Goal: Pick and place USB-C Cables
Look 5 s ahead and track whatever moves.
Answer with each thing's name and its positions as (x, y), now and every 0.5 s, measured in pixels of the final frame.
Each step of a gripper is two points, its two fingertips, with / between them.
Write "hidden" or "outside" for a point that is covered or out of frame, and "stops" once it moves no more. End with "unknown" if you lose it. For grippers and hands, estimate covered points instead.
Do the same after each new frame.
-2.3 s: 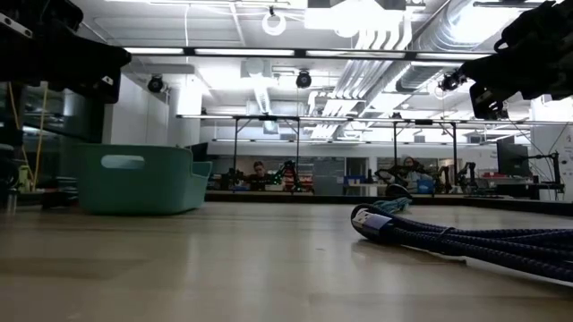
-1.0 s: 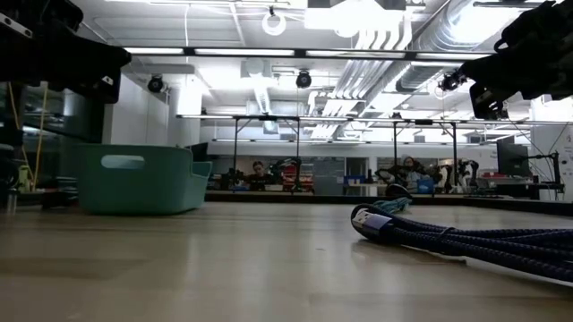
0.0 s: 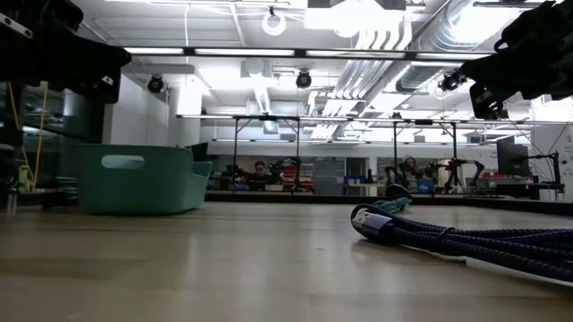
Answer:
robot's right gripper: (463, 71)/(463, 71) (463, 71)/(463, 71) (463, 71)/(463, 71) (463, 71)/(463, 71) (463, 71)/(463, 71) (463, 71)/(463, 71) (461, 74)/(460, 74) (461, 73)/(449, 86) (464, 70)/(448, 88) (464, 69)/(448, 87) outside/(458, 4)

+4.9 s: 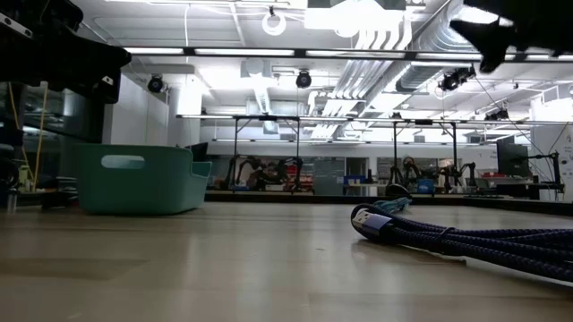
teal coiled cable: (390, 207) (390, 207) (390, 207) (390, 207) (390, 207) (390, 207) (389, 208) (391, 209) (404, 208) (407, 207) (402, 179)
robot's right gripper: (463, 1)/(451, 23) outside (442, 10)/(439, 31) (396, 81)/(404, 94) (400, 157)/(415, 164) (389, 187)/(408, 191) (380, 206)/(399, 208) (384, 215)/(403, 214) (395, 216)/(402, 215) (399, 217)/(402, 217) (377, 177)/(378, 177)

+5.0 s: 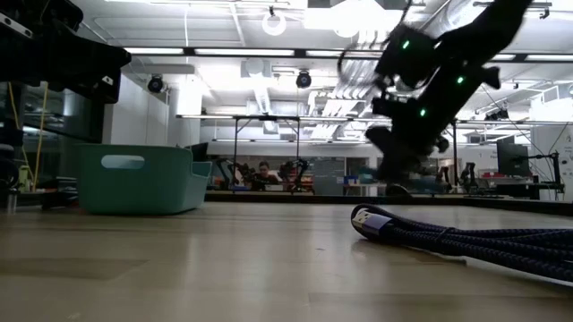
teal coiled cable: (402, 179) (390, 93) (386, 39) (387, 26) (386, 27) (385, 27) (384, 27) (383, 29) (370, 24) (336, 12) (302, 6)
robot's left gripper: (128, 56)/(128, 56) (128, 56)/(128, 56) (128, 56)/(128, 56) (128, 56)/(128, 56) (129, 45)/(129, 45) (131, 5)/(131, 5) (176, 12)/(176, 12) (184, 18)/(183, 16) (198, 14)/outside (225, 22)/(222, 6) (263, 34)/(263, 15)
robot's right gripper: (377, 177)/(378, 177) (371, 86)/(371, 86) (360, 7)/(359, 8) (365, 3)/(365, 4) (365, 7)/(364, 8) (365, 7)/(364, 8) (365, 7)/(364, 8) (364, 10)/(364, 11) (360, 12)/(360, 12) outside outside

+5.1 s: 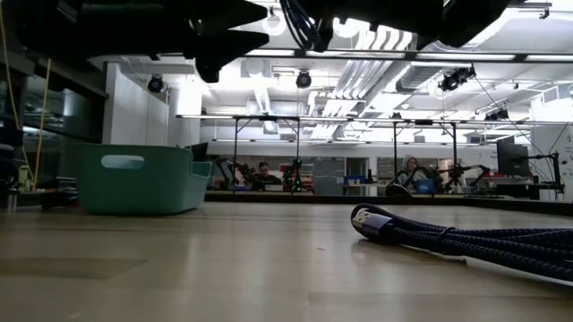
teal coiled cable: (295, 5) (295, 2) (297, 3) (298, 5) (299, 7) (291, 10) (248, 22) (206, 35) (170, 94) (149, 149) (156, 165)
robot's left gripper: (267, 37)/(268, 15) (298, 36)/(300, 7) (309, 28)/outside (310, 18)/(310, 16) (310, 19)/(310, 18) (307, 28)/(307, 26) (237, 36)/(237, 34) (204, 60)/(204, 59) (170, 126)/(171, 125) (138, 184)/(139, 184) (133, 196)/(135, 196)
robot's right gripper: outside outside outside outside outside outside outside/(336, 2) outside outside outside/(364, 3) outside/(364, 5)

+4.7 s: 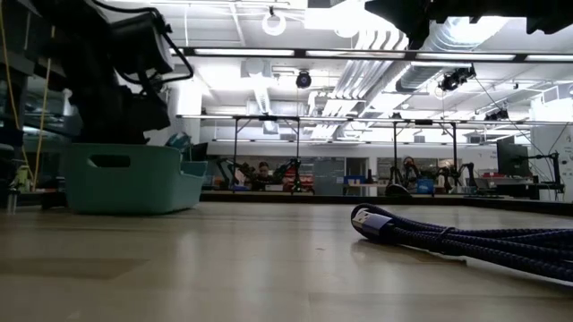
teal coiled cable: (151, 161) (160, 167) (166, 172) (170, 172) (167, 172) (163, 173) (163, 173) (153, 178) (146, 182) hidden hidden
green plastic basket: (133, 179) (131, 179) (131, 179) (130, 179) (129, 179) (128, 179) (128, 179) (122, 179) (116, 179) stops
robot's left gripper: (135, 193)/(136, 193) (136, 195)/(139, 195) (144, 191)/(148, 191) (146, 182)/(151, 181) (134, 177)/(139, 176) (134, 177)/(139, 177) (136, 177)/(140, 176) (112, 184)/(117, 184) (117, 182)/(124, 182) (113, 184)/(124, 183) (166, 163)/(175, 159)

